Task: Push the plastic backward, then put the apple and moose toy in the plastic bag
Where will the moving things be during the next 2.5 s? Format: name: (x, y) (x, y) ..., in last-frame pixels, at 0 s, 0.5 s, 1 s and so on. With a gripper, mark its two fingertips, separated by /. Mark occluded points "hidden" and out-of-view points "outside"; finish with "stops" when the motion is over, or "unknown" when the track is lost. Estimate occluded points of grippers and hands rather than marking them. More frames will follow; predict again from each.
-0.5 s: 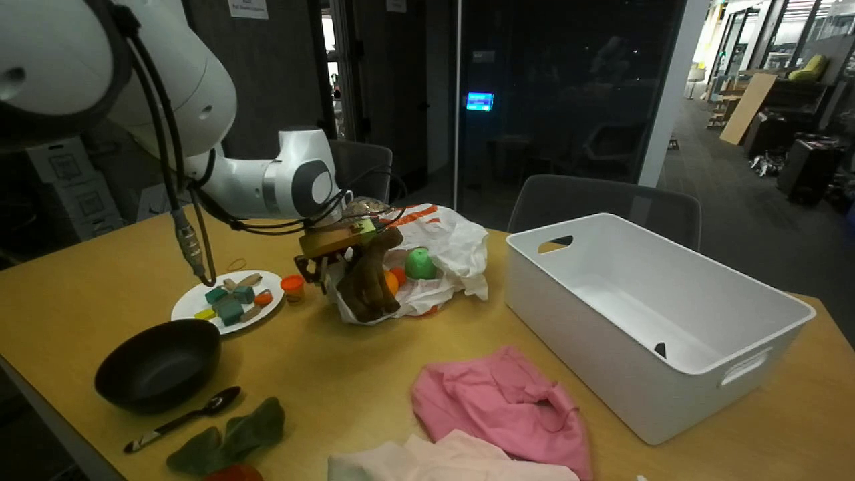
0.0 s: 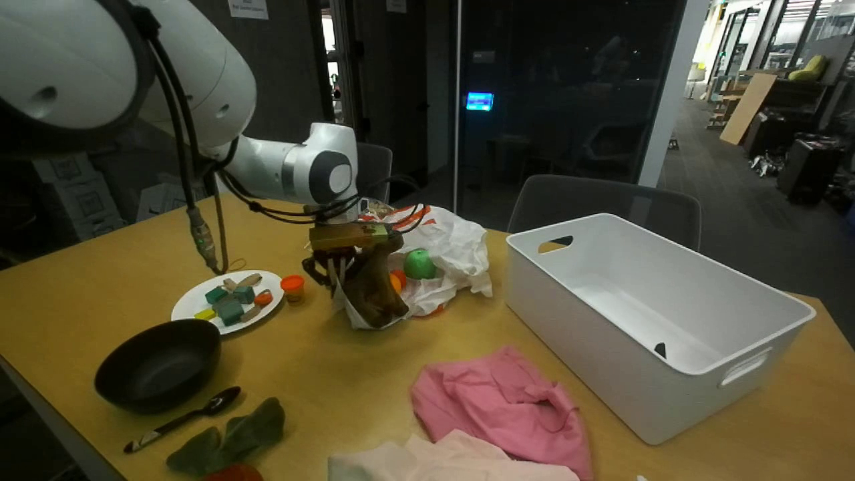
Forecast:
gripper: (338, 299)/(334, 300) (330, 296)/(325, 295) (337, 271)/(331, 270) (344, 266)/(328, 263) (373, 244)/(331, 237) (406, 248)/(361, 248)

